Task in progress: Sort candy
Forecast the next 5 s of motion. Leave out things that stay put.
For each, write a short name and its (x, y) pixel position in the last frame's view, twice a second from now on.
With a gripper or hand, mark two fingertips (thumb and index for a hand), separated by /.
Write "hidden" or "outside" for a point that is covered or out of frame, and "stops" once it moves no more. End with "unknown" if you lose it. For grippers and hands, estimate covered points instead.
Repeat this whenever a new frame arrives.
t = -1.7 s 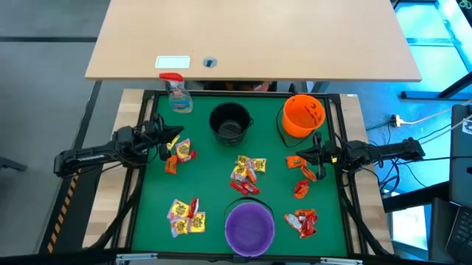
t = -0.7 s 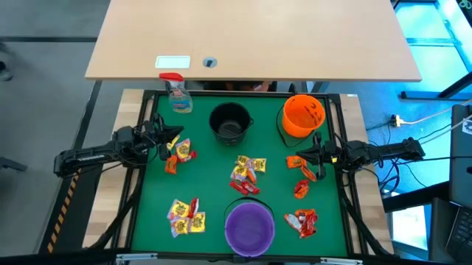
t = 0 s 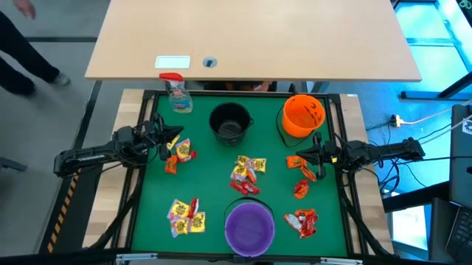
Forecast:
hand on the left: (26, 15)/(34, 18) (29, 67)/(38, 71) outside outside (18, 13)/(26, 17) (37, 47)/(44, 51) (51, 98)/(60, 101) (38, 162)/(47, 160) (22, 203)/(30, 197) outside outside
robot's left gripper: (184, 128)/(184, 128) (184, 128)/(184, 128) (184, 128)/(184, 128) (183, 127)/(183, 127) (186, 125)/(186, 125) (201, 134)/(201, 138) (209, 147)/(208, 155) (220, 156)/(218, 164) (228, 157)/(226, 164) (229, 160)/(227, 168) (240, 160)/(237, 171)

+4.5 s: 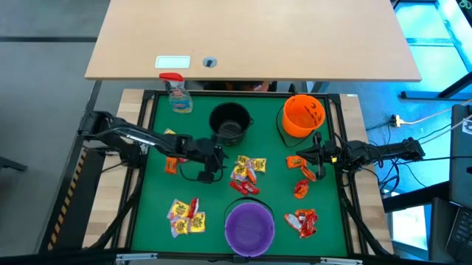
yellow candy packet: (239, 173) (239, 173) (239, 173) (240, 174) (243, 173) (250, 169) (254, 166) stops
yellow candy packet: (244, 162) (244, 162) (244, 162) (245, 163) (247, 164) (252, 161) (255, 158) stops
orange candy packet: (251, 175) (251, 175) (251, 175) (252, 176) (255, 180) (259, 183) stops
robot's left gripper: (229, 160)/(227, 168) (240, 160)/(237, 171) (240, 160)/(238, 170) (239, 165)/(238, 168) (242, 168)/(242, 168) (249, 166)/(249, 166) (253, 161)/(253, 161) stops
robot's right gripper: (296, 154)/(296, 153) (296, 154)/(296, 153) (296, 154)/(296, 153) (296, 154)/(296, 153) (296, 154)/(296, 153) (297, 153)/(296, 153) (301, 147)/(301, 146) (291, 150)/(291, 149) (276, 156)/(276, 155) (268, 161)/(268, 150) (263, 164)/(262, 153)

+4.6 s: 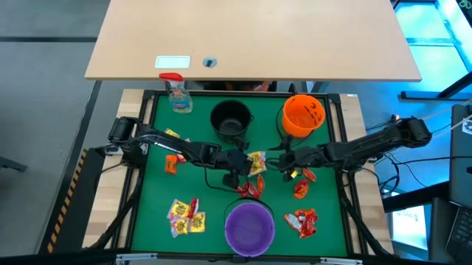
yellow candy packet: (255, 165) (255, 165) (255, 165) (256, 161) (256, 154) (259, 154) (260, 182) (256, 207) (251, 226) (248, 227) (247, 227)
yellow candy packet: (257, 159) (256, 160) (255, 161) (254, 157) (254, 154) (242, 157) (236, 159) stops
robot's left gripper: (252, 163)/(252, 163) (253, 164)/(253, 164) (253, 164)/(253, 164) (252, 158)/(252, 159) (251, 153)/(249, 159) (251, 152)/(249, 160) (243, 152)/(242, 161) (242, 156)/(241, 165) stops
robot's right gripper: (268, 162)/(268, 150) (262, 164)/(261, 153) (260, 161)/(260, 154) (260, 157)/(260, 156) (261, 152)/(261, 152) (263, 150)/(263, 150) (267, 187)/(267, 187) (260, 218)/(260, 218) (258, 224)/(257, 220) (261, 219)/(258, 209) (266, 208)/(264, 199)

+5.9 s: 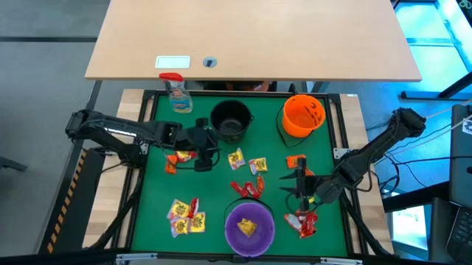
yellow candy packet: (183, 149) hidden (183, 149) (183, 149) hidden hidden (217, 155) (226, 160) (241, 168) (253, 175) (256, 179)
robot's left gripper: (220, 141)/(220, 149) (201, 141)/(204, 149) (186, 139)/(190, 145) (186, 144)/(191, 149) (185, 146)/(189, 150) (193, 144)/(193, 144) (212, 148)/(212, 148) (237, 163)/(237, 163) (255, 177)/(255, 177) stops
robot's right gripper: (280, 187)/(280, 179) (281, 184)/(281, 176) (281, 182)/(281, 174) (281, 182)/(281, 174) (281, 182)/(281, 174) (281, 182)/(281, 174) (281, 180)/(282, 172) (271, 173)/(272, 164) (264, 178)/(263, 161) (255, 181)/(254, 171) (256, 180)/(255, 179)

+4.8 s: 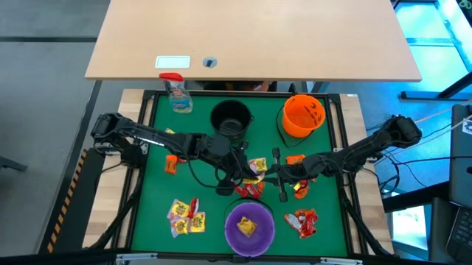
yellow candy packet: (254, 175) (258, 185) (258, 218) (252, 224) (247, 235) stops
orange candy packet: (296, 161) (296, 161) (296, 161) (296, 161) (296, 161) (296, 161) (296, 161) (296, 161) (296, 161) (296, 161) (298, 148)
robot's left gripper: (257, 178)/(257, 178) (246, 156)/(245, 163) (234, 137)/(235, 146) (232, 135)/(234, 144) (232, 140)/(232, 148) stops
robot's right gripper: (255, 180)/(255, 179) (261, 191)/(260, 189) (258, 217)/(257, 216) (254, 221)/(252, 217) (260, 213)/(256, 201) (288, 188)/(287, 179) (299, 181)/(300, 173) (299, 169)/(302, 161) (295, 166)/(298, 157) (295, 168)/(298, 159) (291, 166)/(291, 166)

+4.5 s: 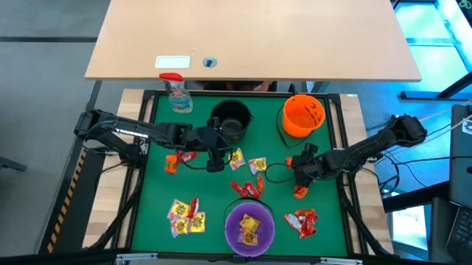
orange candy packet: (296, 161) (298, 148) (300, 134) (303, 124) (305, 120) (302, 121) stops
robot's right gripper: (295, 168)/(298, 159) (291, 166)/(291, 166) (288, 147)/(288, 147) (309, 113)/(310, 112) (309, 108)/(311, 106) (302, 125)/(306, 119) (306, 156)/(306, 150) (301, 189)/(301, 182) (299, 192)/(298, 185) (296, 187)/(296, 180) (293, 188)/(294, 181)

